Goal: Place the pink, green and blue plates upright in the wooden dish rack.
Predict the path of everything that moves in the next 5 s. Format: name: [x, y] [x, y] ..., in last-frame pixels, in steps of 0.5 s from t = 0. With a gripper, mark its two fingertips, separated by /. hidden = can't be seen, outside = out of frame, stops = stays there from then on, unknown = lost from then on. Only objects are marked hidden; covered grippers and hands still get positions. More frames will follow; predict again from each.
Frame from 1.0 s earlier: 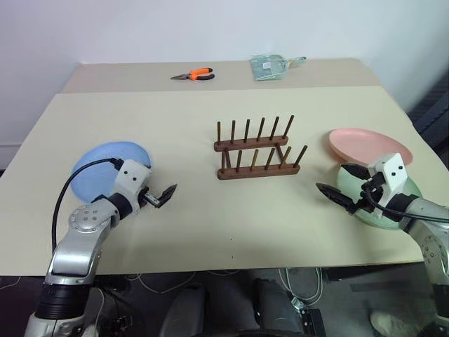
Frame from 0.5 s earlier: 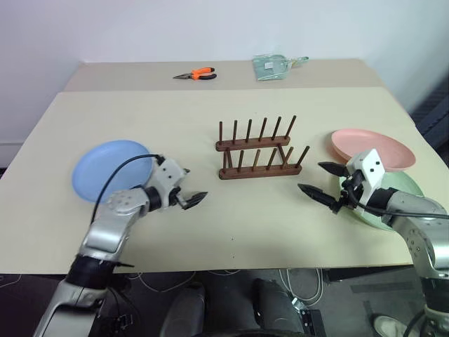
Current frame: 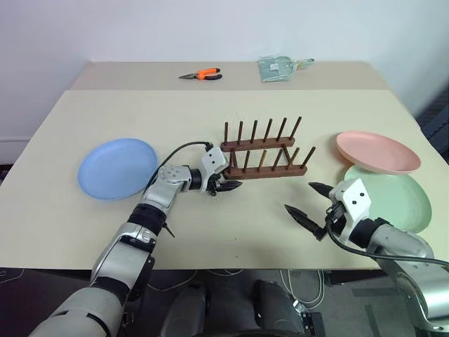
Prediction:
wooden dish rack: [265, 151] [268, 174] [265, 174] [270, 154] [266, 151] [264, 151] [266, 151] [267, 151] [270, 152] [268, 151] [267, 150]
pink plate: [378, 152] [376, 151] [372, 149] [378, 153] [374, 150] [379, 116] [368, 76] [330, 103] [316, 130] [313, 129] [311, 128]
green plate: [387, 199] [386, 198] [382, 196] [387, 200] [384, 197] [383, 195] [386, 196] [387, 197] [391, 199] [389, 197] [403, 104]
left gripper: [243, 183]/[229, 167] [236, 204]/[230, 187] [216, 217]/[214, 208] [241, 187]/[234, 184] [241, 200]/[236, 192] [243, 197]/[238, 189] [244, 194]/[239, 186] [245, 195]/[240, 187] [245, 197]/[240, 188] [251, 200]/[246, 192] [252, 202]/[248, 194]
right gripper: [284, 205]/[308, 183] [326, 209]/[354, 189] [304, 218]/[307, 214] [295, 182]/[299, 179] [360, 159]/[377, 140] [364, 135]/[376, 125] [356, 95]/[365, 93] [322, 109]/[332, 108] [375, 115]/[398, 115] [351, 194]/[364, 186] [381, 112]/[389, 110]

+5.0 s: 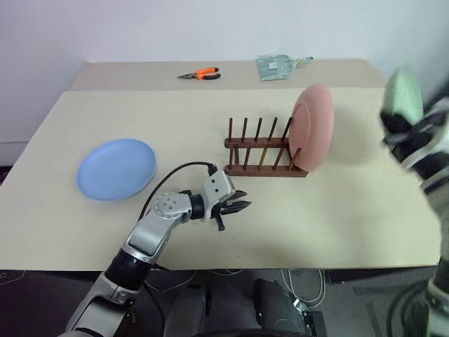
wooden dish rack: [267, 150] [262, 150] [264, 150] [264, 150] [264, 150] [264, 150] [262, 150] [261, 149] [259, 149] stops
pink plate: [311, 128] [306, 128] [308, 128] [308, 128] [308, 128] [309, 128] [308, 127] [306, 126] [304, 126] stops
green plate: [403, 104] [298, 46] [276, 98] [274, 127] [274, 127] [275, 127] [273, 127] [271, 126] [270, 126] stops
blue plate: [116, 169] [112, 172] [113, 171] [113, 171] [113, 171] [143, 152] [176, 117] [198, 95] [212, 90] [227, 85] [234, 114]
left gripper: [252, 202]/[248, 194] [230, 201]/[225, 194] [224, 197]/[219, 189] [199, 164]/[174, 147] [76, 171]/[67, 168] [110, 157]/[107, 162] [134, 108]/[132, 114] [153, 88]/[151, 92] [174, 134]/[168, 132] [196, 180]/[184, 172] [198, 178]/[187, 169]
right gripper: [381, 112]/[389, 110] [312, 11]/[323, 11] [279, 74]/[287, 73] [299, 32]/[334, 22] [220, 150]/[239, 109] [216, 157]/[234, 116] [210, 154]/[215, 126] [207, 145]/[205, 138] [214, 109]/[217, 106] [222, 74]/[229, 74] [234, 74]/[248, 71]

